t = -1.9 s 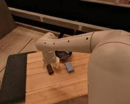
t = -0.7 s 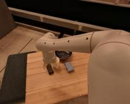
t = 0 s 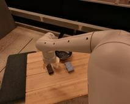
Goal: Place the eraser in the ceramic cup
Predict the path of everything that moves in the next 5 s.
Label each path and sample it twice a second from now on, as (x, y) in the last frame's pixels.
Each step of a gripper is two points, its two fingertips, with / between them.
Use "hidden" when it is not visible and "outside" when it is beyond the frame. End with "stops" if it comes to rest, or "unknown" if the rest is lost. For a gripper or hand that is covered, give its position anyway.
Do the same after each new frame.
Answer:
robot's right gripper: (45, 69)/(58, 67) (43, 66)/(55, 63) (37, 66)/(49, 62) (37, 68)/(49, 63) (35, 70)/(46, 65) (36, 71)/(48, 66) (41, 72)/(52, 68) (41, 72)/(52, 68) (43, 71)/(54, 67) (44, 70)/(54, 67) (42, 72)/(53, 69)

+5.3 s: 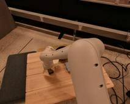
black eraser: (50, 69) (49, 68) (48, 67) (46, 64) (46, 61) (47, 59) (48, 57) (50, 56) (52, 56) stops
robot's right gripper: (43, 73)/(53, 70) (45, 72)/(52, 70) (48, 71)/(49, 71) (45, 66)/(46, 66) (44, 61)/(45, 61) (47, 60)/(48, 60) (47, 59)/(48, 58) (50, 55)/(51, 55) (52, 58)/(53, 57) stops

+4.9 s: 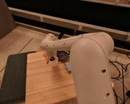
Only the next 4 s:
black eraser: (52, 57) (52, 57) (52, 58) (53, 58) (53, 59) (53, 60) (53, 60) (53, 61) (52, 62)
white ceramic cup: (54, 62) (54, 62) (54, 62) (54, 62) (54, 62) (54, 62) (54, 62) (53, 63) (51, 64)
robot's right gripper: (51, 58)/(52, 58) (52, 58)/(53, 58) (52, 59)/(53, 58) (52, 59)/(53, 59) (52, 60)/(53, 59) (50, 61)/(55, 60) (48, 62)/(58, 59) stops

